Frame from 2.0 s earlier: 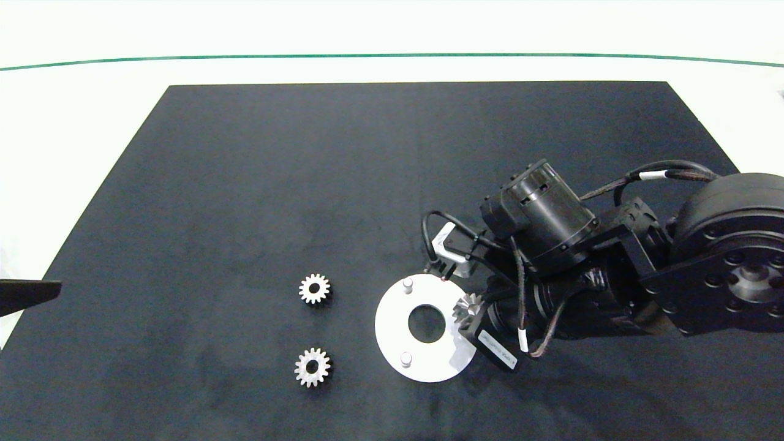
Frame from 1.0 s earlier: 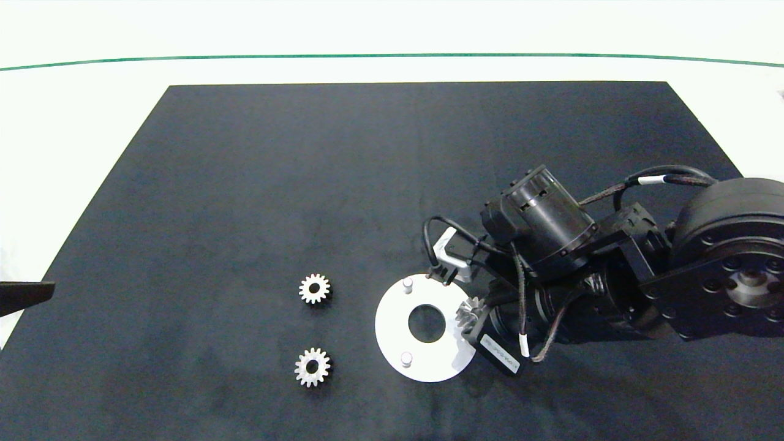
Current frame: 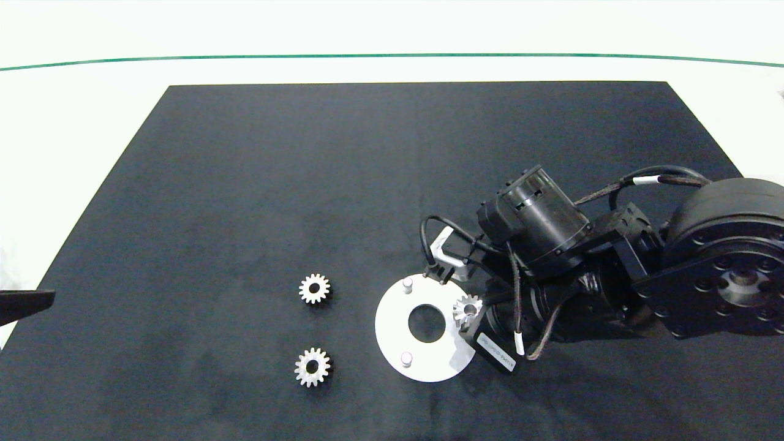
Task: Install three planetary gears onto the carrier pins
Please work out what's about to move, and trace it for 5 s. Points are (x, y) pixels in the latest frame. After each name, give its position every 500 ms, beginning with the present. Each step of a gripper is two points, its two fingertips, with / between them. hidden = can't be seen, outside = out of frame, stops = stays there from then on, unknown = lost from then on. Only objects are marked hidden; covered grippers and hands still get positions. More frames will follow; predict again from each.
robot's left gripper: outside/(39, 293) outside/(35, 292) outside/(35, 293) outside/(35, 293) outside/(57, 309) (89, 292)/(160, 354) (204, 290)/(272, 345) (238, 326)/(301, 388) (260, 335)/(321, 399) (292, 334)/(351, 396) (297, 341)/(353, 401)
robot's right gripper: (465, 322)/(476, 304) (465, 326)/(476, 308) (452, 352)/(488, 290) (453, 351)/(490, 286) (510, 328)/(557, 259) (663, 335)/(723, 263) (690, 324)/(755, 256) (702, 328)/(767, 257) (706, 333)/(770, 260) (711, 331)/(776, 259) (714, 333)/(779, 259)

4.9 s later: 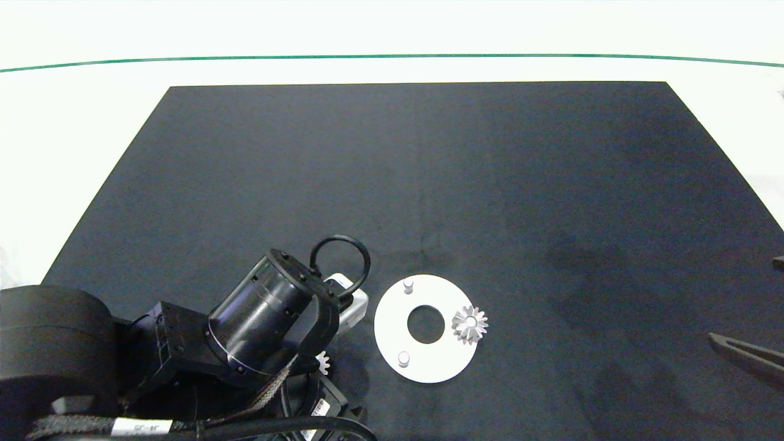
robot's left gripper: (298, 338)/(355, 398) (301, 343)/(357, 403) (300, 344)/(356, 401) (300, 340)/(350, 388) (303, 346)/(344, 386) (306, 353)/(338, 384) (310, 357)/(332, 380) (312, 364)/(326, 379) (310, 350)/(319, 358) (381, 337)/(391, 346) (401, 344)/(409, 355)
robot's right gripper: (715, 331)/(779, 258) (715, 335)/(779, 260) (719, 337)/(783, 261) (720, 338)/(783, 261) (721, 336)/outside (720, 337)/(783, 261) (720, 337)/(783, 261) (721, 338)/(783, 261) (736, 321)/outside outside outside

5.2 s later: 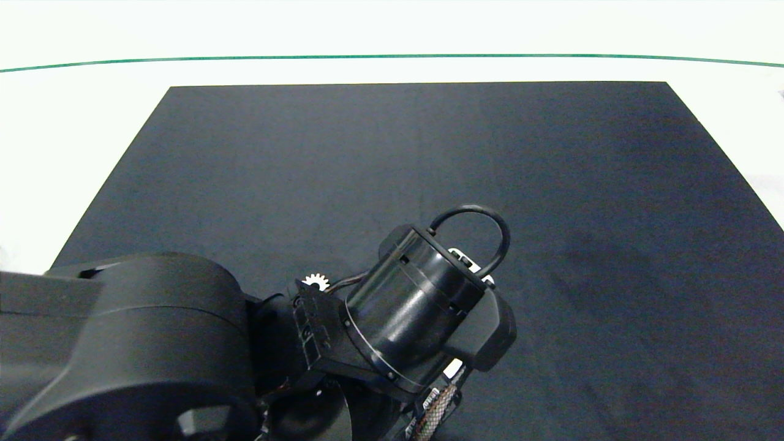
robot's left gripper: (408, 336)/(417, 346) (410, 339)/(419, 348) (401, 339)/(409, 348) (388, 342)/(396, 351) (399, 344)/(408, 353) (400, 344)/(408, 353) (395, 344)/(402, 353) (372, 316)/(430, 382) (369, 311)/(427, 376) (309, 260)/(377, 292) (276, 248)/(347, 265)

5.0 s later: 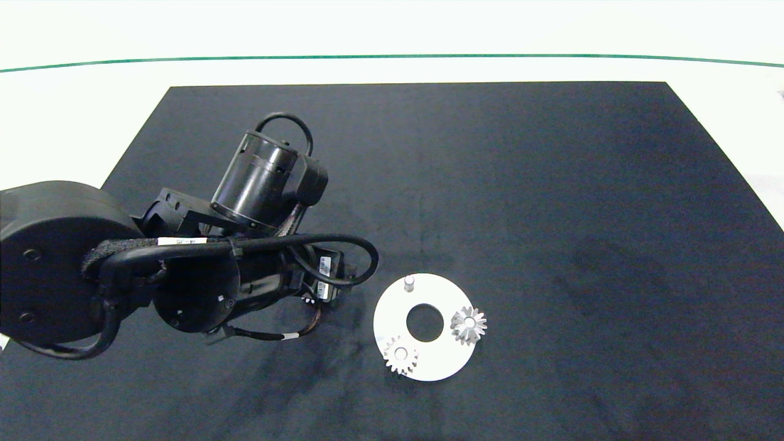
robot's left gripper: (276, 248)/(347, 265) (278, 255)/(348, 271) (276, 268)/(344, 287) (283, 267)/(350, 286) (279, 271)/(344, 289) (282, 274)/(347, 292) (288, 277)/(345, 292) (294, 280)/(341, 292) (300, 282)/(336, 292) (307, 284)/(333, 291) (314, 284)/(331, 288)

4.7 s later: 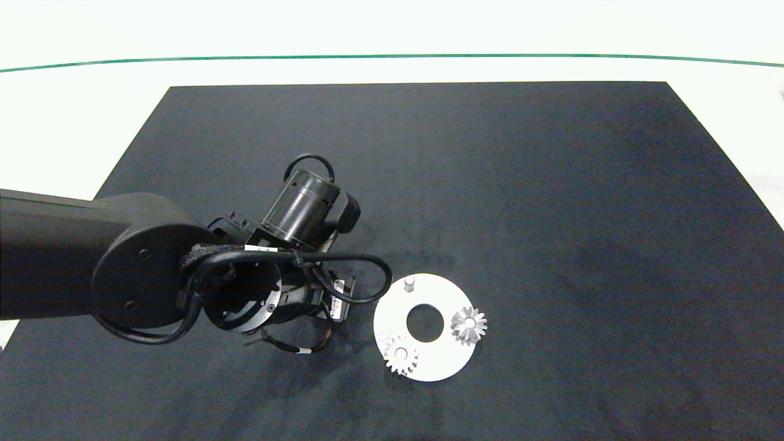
robot's left gripper: (309, 281)/(331, 287) (317, 282)/(329, 285) (358, 276)/(362, 277) (392, 273)/(395, 274) (406, 272)/(409, 273) (404, 271)/(406, 272) (405, 268)/(407, 269) (403, 273)/(405, 274) (373, 257)/(437, 291) (372, 257)/(436, 290) (254, 218)/(335, 244)

